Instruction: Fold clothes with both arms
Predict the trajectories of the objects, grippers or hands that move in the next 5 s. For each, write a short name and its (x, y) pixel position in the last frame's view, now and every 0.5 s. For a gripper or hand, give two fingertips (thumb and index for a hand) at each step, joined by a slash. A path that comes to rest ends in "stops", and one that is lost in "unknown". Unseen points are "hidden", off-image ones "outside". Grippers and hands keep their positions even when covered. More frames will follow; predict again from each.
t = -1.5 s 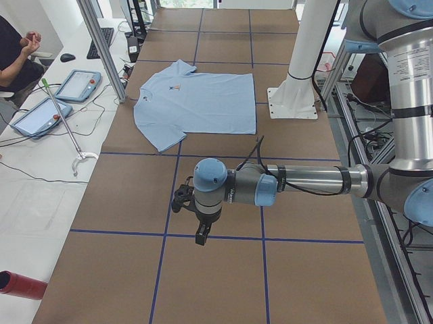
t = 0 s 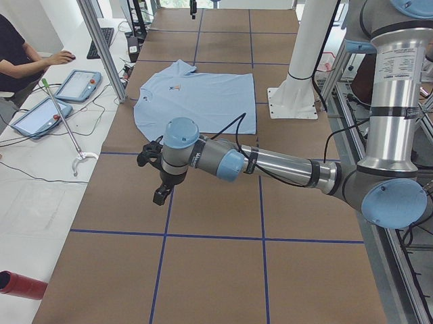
robot's left gripper: (160, 201)/(174, 182) (154, 198)/(169, 179) (154, 195)/(168, 175) (155, 191)/(168, 172) (154, 191)/(168, 171) (154, 191)/(168, 171) (154, 190)/(168, 170) (154, 190)/(167, 170) (154, 188)/(167, 168) (154, 182)/(166, 162) (150, 167)/(160, 148)
robot's right gripper: (191, 22)/(190, 19) (178, 45)/(176, 40) (181, 61)/(179, 55) (181, 62)/(180, 55) (181, 62)/(180, 57) (181, 63)/(181, 60) (181, 62)/(181, 62) (177, 63)/(177, 63) (170, 80)/(170, 80) (167, 88)/(166, 85) (165, 83)/(165, 74)

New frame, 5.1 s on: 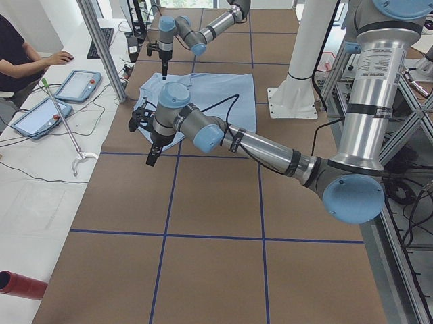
robot's left gripper: (151, 164)/(160, 145) (160, 154)/(163, 136) (158, 147)/(159, 132) (152, 153)/(153, 138) (162, 154)/(164, 141) (160, 156)/(162, 144) (160, 155)/(161, 145) (159, 154)/(160, 147) (159, 148)/(159, 148) (157, 129)/(157, 129) (163, 110)/(163, 110)
robot's right gripper: (165, 80)/(166, 71) (169, 63)/(169, 55) (181, 42)/(181, 35) (186, 39)/(185, 33) stops

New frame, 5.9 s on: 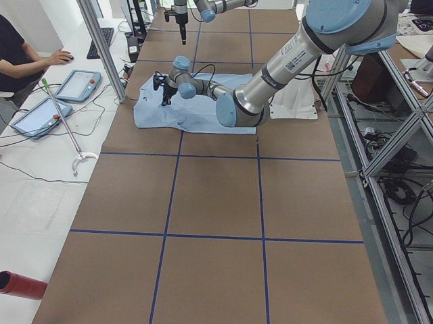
human hand on the right: (66, 54)/(74, 57) (63, 53)/(71, 55) (61, 52)/(68, 53) (60, 52)/(66, 53) (58, 51)/(65, 52) (58, 52)/(65, 52) (59, 52)/(65, 53) (59, 52)/(66, 53) (60, 53)/(67, 54) (61, 53)/(69, 55) (63, 53)/(70, 56)
robot's left gripper: (164, 105)/(164, 105) (163, 108)/(163, 99) (176, 113)/(176, 100) (194, 102)/(196, 88) (175, 98)/(182, 85) (171, 97)/(179, 85) (187, 126)/(193, 112) (197, 132)/(203, 117) (194, 128)/(200, 114) (195, 125)/(201, 112) (195, 123)/(202, 110)
robot's right gripper: (185, 45)/(184, 38) (185, 46)/(184, 40) (193, 49)/(193, 43) (212, 44)/(212, 38) (212, 39)/(214, 34) (214, 41)/(217, 35) (224, 69)/(225, 62) (233, 71)/(234, 65) (243, 76)/(244, 69) (247, 78)/(248, 71) (248, 77)/(249, 70)

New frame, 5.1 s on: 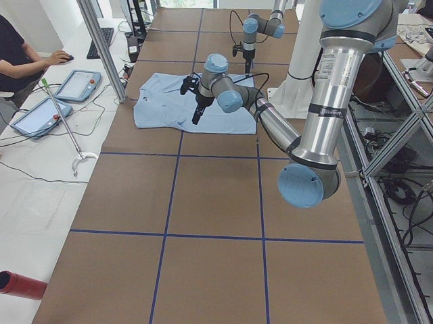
robot's left gripper: (195, 123)/(202, 110) (194, 122)/(201, 109) (194, 122)/(201, 108) (194, 122)/(201, 108) (198, 124)/(204, 110) (225, 126)/(224, 112) (246, 128)/(242, 115) (251, 132)/(247, 120) (251, 136)/(248, 124) (252, 136)/(249, 127) (253, 136)/(251, 129)
robot's right gripper: (248, 77)/(249, 70) (249, 78)/(250, 71) (250, 78)/(251, 72) (251, 76)/(251, 76) (250, 73)/(250, 73) (246, 67)/(246, 67) stops

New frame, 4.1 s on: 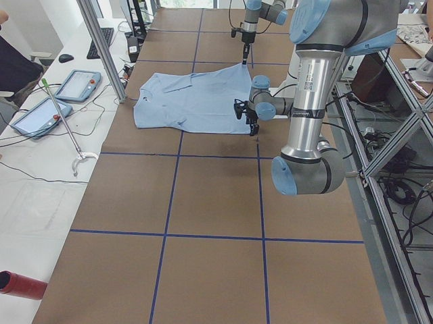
light blue t-shirt: (197, 101) (197, 101) (197, 101) (197, 101) (197, 101) (201, 100) (209, 98) (213, 98) (215, 99) (209, 100) (201, 101)
robot's left gripper: (251, 136)/(248, 125) (252, 137)/(250, 128) (253, 136)/(251, 129) (253, 135)/(252, 130) (254, 130)/(254, 130) (257, 123)/(257, 123) (264, 114)/(264, 114) (278, 103)/(278, 103) (272, 104)/(272, 104) (249, 102)/(249, 102) (226, 105)/(226, 105)
robot's right gripper: (244, 65)/(244, 64) (244, 64)/(244, 64) (244, 64)/(244, 64) (243, 64)/(243, 64) (244, 64)/(244, 63) (247, 62)/(247, 62) (259, 57)/(259, 56) (267, 53)/(267, 53) (254, 55)/(254, 55) (232, 54)/(232, 54) (215, 54)/(215, 54)

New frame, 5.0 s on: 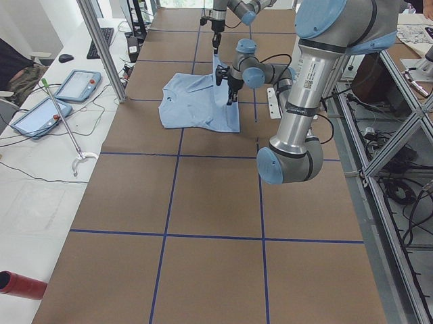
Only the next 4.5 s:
light blue t-shirt: (201, 101) (198, 101) (195, 101) stops
human hand on the left: outside outside outside outside outside outside outside (83, 46)/(88, 43) (68, 55)/(70, 54) (49, 66)/(49, 69)
robot's left gripper: (228, 105)/(228, 105) (205, 109)/(205, 109) (188, 111)/(188, 111) (177, 119)/(177, 119) (174, 120)/(174, 120) (171, 121)/(171, 120) (170, 121)/(170, 121) (171, 123)/(171, 112) (176, 120)/(176, 107) (182, 117)/(183, 104)
robot's right gripper: (216, 54)/(216, 54) (205, 54)/(205, 54) (193, 57)/(193, 57) (186, 59)/(186, 59) (182, 60)/(182, 60) (178, 62)/(178, 62) (177, 63)/(177, 63) (178, 66)/(181, 62) (188, 67)/(193, 62) (201, 63)/(204, 58)

